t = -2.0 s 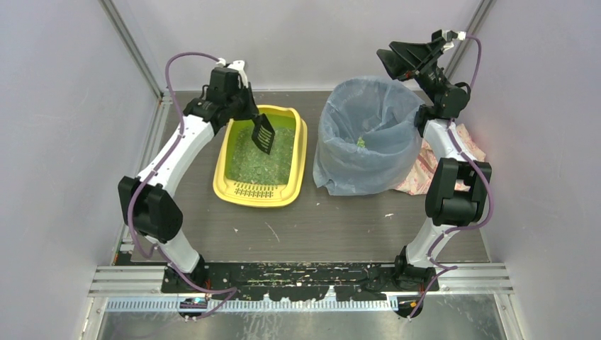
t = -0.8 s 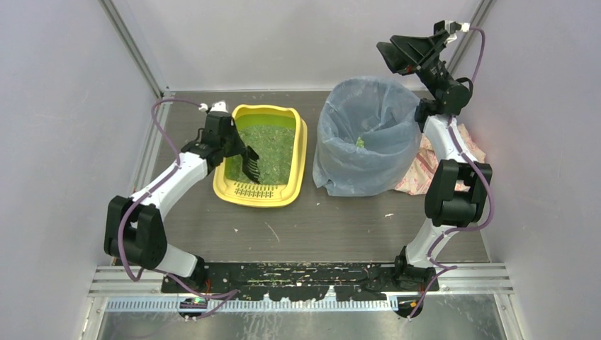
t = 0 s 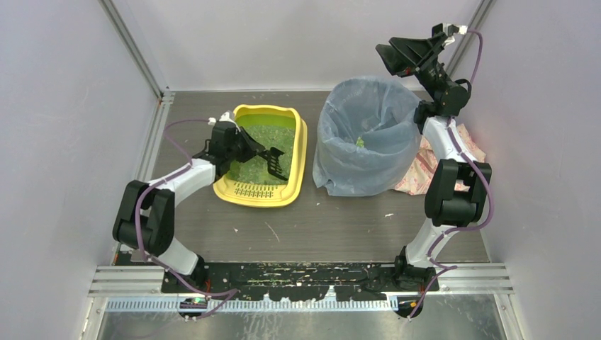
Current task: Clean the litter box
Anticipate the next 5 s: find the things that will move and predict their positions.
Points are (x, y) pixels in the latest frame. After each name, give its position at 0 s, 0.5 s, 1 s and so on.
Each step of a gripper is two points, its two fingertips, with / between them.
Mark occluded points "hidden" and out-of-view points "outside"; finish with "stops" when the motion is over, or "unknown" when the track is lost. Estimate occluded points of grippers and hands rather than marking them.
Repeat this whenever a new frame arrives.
black slotted litter scoop: (271, 160) (275, 160) (272, 157) (260, 148) (264, 142) (260, 134) (259, 127) (257, 133) (258, 139) (259, 144) (264, 144)
small green litter clumps: hidden hidden hidden hidden hidden hidden (271, 129) (270, 137) (269, 143) (268, 149) (273, 150)
robot's left gripper: (261, 150)/(263, 149) (266, 150)/(268, 149) (257, 145)/(258, 144) (241, 138)/(243, 137) (242, 132)/(242, 130) (238, 126)/(238, 124) (236, 123)/(236, 121) (235, 125)/(235, 123) (231, 133)/(231, 132) (237, 140)/(237, 138) (243, 135)/(243, 133)

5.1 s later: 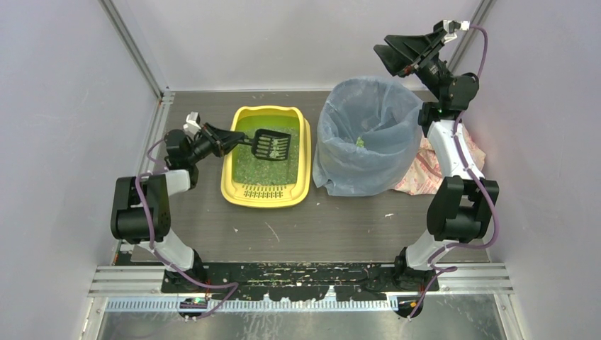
black slotted litter scoop: (266, 144) (273, 119) (288, 95) (330, 91) (346, 105) (346, 91) (308, 66) (260, 83) (257, 137) (259, 143) (265, 143)
small green litter clumps: (275, 149) (282, 124) (297, 102) (338, 103) (351, 128) hidden hidden hidden hidden hidden hidden
robot's left gripper: (244, 136)/(243, 134) (238, 119)/(238, 117) (263, 82)/(263, 80) (311, 72)/(313, 71) (338, 85)/(340, 87) (343, 87)/(345, 89) (281, 33)/(283, 33) (240, 76)/(242, 75) (243, 122)/(246, 121) (248, 128)/(250, 127) (258, 127)/(260, 127)
robot's right gripper: (386, 37)/(376, 45) (394, 34)/(383, 42) (393, 42)/(382, 50) (395, 46)/(383, 53) (401, 54)/(389, 60) (401, 55)/(389, 60) (400, 55)/(389, 61) (399, 57)/(388, 63) stops

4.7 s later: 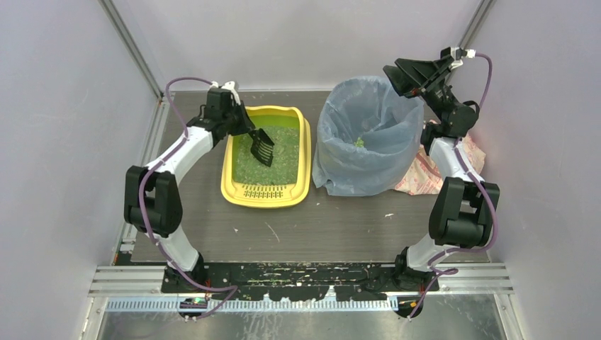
black slotted litter scoop: (260, 145) (268, 143) (275, 144) (277, 140) (276, 131) (266, 123) (261, 113) (259, 120) (256, 127) (259, 135) (264, 141)
pair of round green litter clumps: hidden hidden hidden hidden (288, 136) (278, 127) (273, 116) (270, 123) (266, 130) (269, 138) (273, 144)
robot's left gripper: (251, 127)/(253, 127) (260, 127)/(263, 127) (269, 133)/(271, 131) (269, 134)/(270, 132) (259, 119)/(259, 117) (241, 112)/(242, 110) (237, 102)/(237, 100) (235, 114)/(234, 113) (237, 118)/(236, 117) (241, 125)/(241, 123) (242, 130)/(242, 129)

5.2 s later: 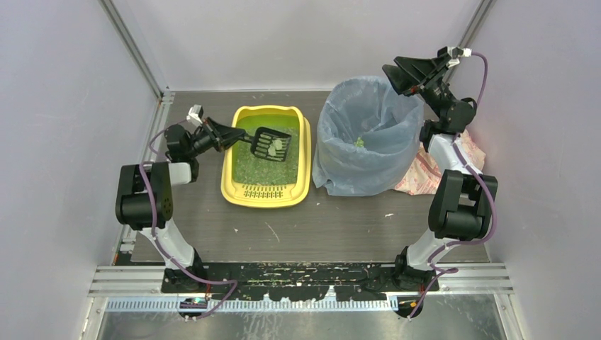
black slotted litter scoop: (266, 144) (261, 121) (281, 88) (324, 91) (351, 115) (355, 100) (286, 77) (255, 116) (251, 137) (247, 135) (245, 134)
pair of round green litter clumps: (275, 147) (270, 125) (291, 93) (333, 101) (358, 136) hidden hidden hidden hidden hidden hidden
robot's left gripper: (245, 132)/(244, 131) (238, 115)/(238, 113) (253, 77)/(253, 74) (301, 68)/(302, 66) (343, 90)/(345, 91) (346, 84)/(348, 86) (278, 39)/(281, 40) (250, 99)/(253, 99) (251, 117)/(254, 117) (253, 112)/(256, 112) (252, 109)/(254, 109)

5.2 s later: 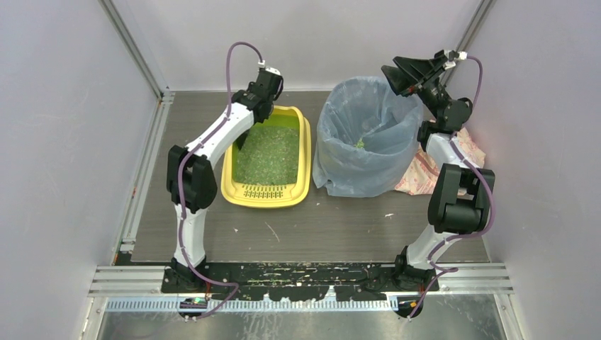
black slotted litter scoop: (244, 134) (252, 133) (260, 133) (274, 133) (279, 135) (273, 137) (271, 127) (261, 122) (258, 117) (263, 107) (275, 90)
single green litter clump: hidden hidden hidden hidden hidden hidden hidden hidden (269, 108) (274, 99) (286, 84)
robot's left gripper: (252, 110)/(254, 111) (258, 112)/(261, 113) (266, 114)/(269, 115) (279, 115)/(281, 115) (283, 117)/(285, 117) (267, 124)/(269, 123) (254, 111)/(255, 110) (239, 110)/(240, 109) (235, 109)/(234, 107) (234, 109)/(233, 107) (252, 82)/(252, 80)

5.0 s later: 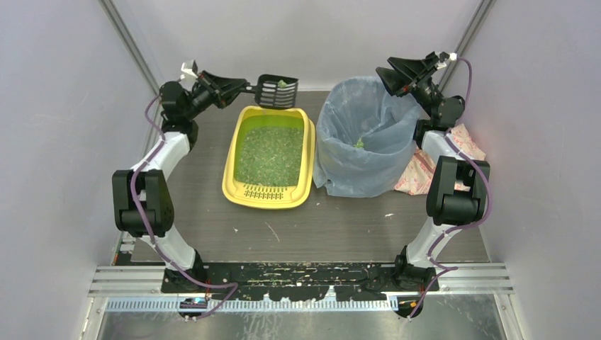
black slotted litter scoop: (271, 91) (316, 80) (346, 97) (342, 102) (319, 79) (251, 82) (254, 135) (259, 141) (267, 134) (275, 132) (284, 136)
single green litter clump: (283, 84) (327, 86) (347, 115) (350, 134) hidden hidden hidden hidden hidden hidden hidden
robot's left gripper: (247, 83)/(247, 81) (290, 65)/(291, 63) (330, 73)/(331, 72) (338, 80)/(340, 81) (301, 50)/(304, 50) (228, 66)/(230, 65) (240, 120)/(242, 119) (246, 126)/(248, 125) (255, 118)/(257, 117) (265, 118)/(267, 117) (277, 124)/(279, 123)
robot's right gripper: (388, 58)/(377, 67) (396, 46)/(383, 54) (413, 42)/(399, 48) (412, 43)/(398, 49) (409, 48)/(395, 54) (404, 50)/(391, 58) (393, 50)/(384, 60) (369, 61)/(365, 72) (365, 68)/(362, 79) (365, 74)/(363, 85) (365, 83)/(362, 93)

